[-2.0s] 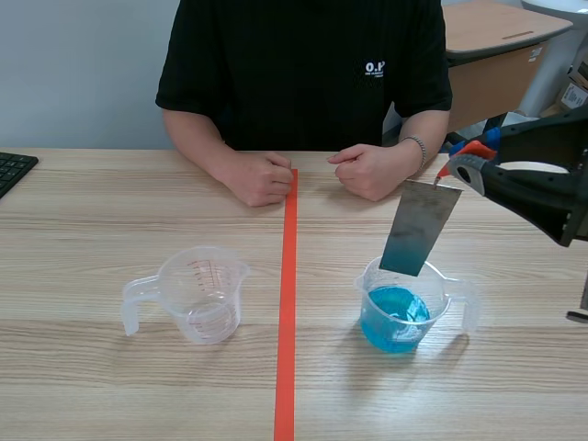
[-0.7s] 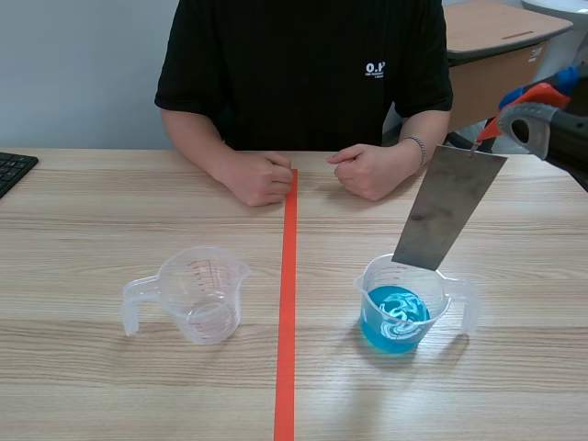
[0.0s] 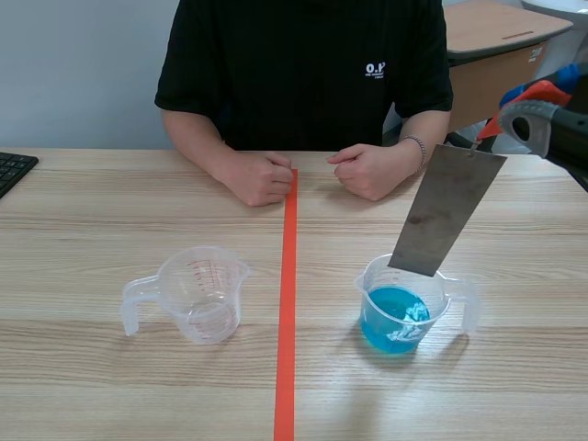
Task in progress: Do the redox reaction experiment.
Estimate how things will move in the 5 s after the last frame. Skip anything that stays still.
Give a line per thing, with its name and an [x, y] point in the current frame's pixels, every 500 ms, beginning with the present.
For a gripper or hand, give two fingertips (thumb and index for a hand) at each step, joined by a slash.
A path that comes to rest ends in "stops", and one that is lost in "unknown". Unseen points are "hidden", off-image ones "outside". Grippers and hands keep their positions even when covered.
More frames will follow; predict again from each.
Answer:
robot's left gripper: outside [119, 333]/[119, 333] [236, 279]/[236, 279] [304, 283]/[304, 283] [329, 265]/[329, 265] [344, 248]/[344, 248] [360, 256]/[360, 256] [361, 256]/[361, 256] [361, 256]/[361, 256] [355, 259]/[355, 259] [293, 262]/[293, 262]

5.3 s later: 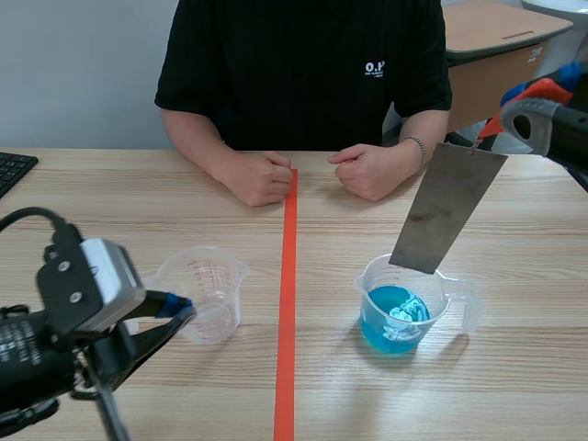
metal plate with red clip: [455, 192] [458, 188] [461, 184] [456, 177] [418, 157] [381, 138] [300, 143] [226, 164] [182, 191] [188, 212] [194, 229]
robot's left gripper: [195, 304]/[195, 304] [43, 430]/[43, 430] outside outside outside outside outside outside outside outside outside
robot's right gripper: [515, 110]/[516, 106] [524, 100]/[526, 96] [524, 100]/[526, 96] [525, 88]/[527, 84] [524, 25]/[526, 21] [425, 37]/[426, 33] [321, 44]/[322, 40] [221, 71]/[222, 68] [167, 105]/[168, 102] [174, 139]/[176, 137] [182, 173]/[183, 171]

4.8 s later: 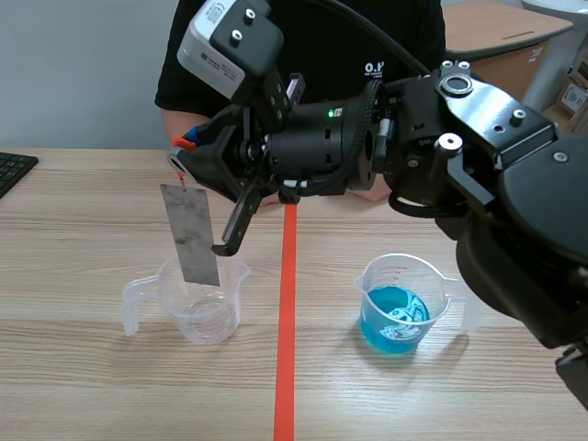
metal plate with red clip: [191, 224] [197, 235] [204, 246] [204, 252] [196, 266] [183, 295] [175, 314] stops
hand on the left: outside outside outside outside [290, 164]/[288, 176] [290, 164]/[288, 176] [290, 163]/[288, 176] [291, 162]/[288, 175] [288, 160]/[286, 172] [280, 160]/[280, 173] [277, 166]/[278, 182]
robot's left gripper: outside outside outside outside outside outside outside outside [28, 293]/[94, 376] [57, 137]/[137, 205] [130, 124]/[217, 183]
robot's right gripper: [174, 154]/[176, 152] [181, 187]/[187, 177] [144, 206]/[185, 147] [106, 239]/[156, 163] [56, 288]/[125, 200] [10, 223]/[100, 123] [307, 150]/[376, 107] [436, 193]/[512, 155] [448, 181]/[554, 124] [448, 203]/[550, 146] [448, 203]/[550, 147]

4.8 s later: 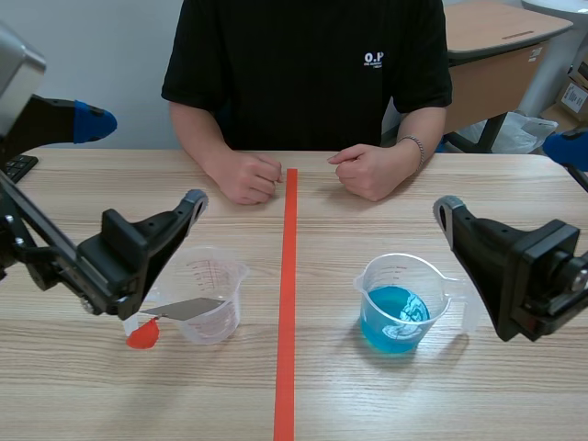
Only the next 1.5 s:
robot's left gripper: [111, 127]/[194, 190] [150, 144]/[235, 201] [151, 162]/[235, 219] unknown

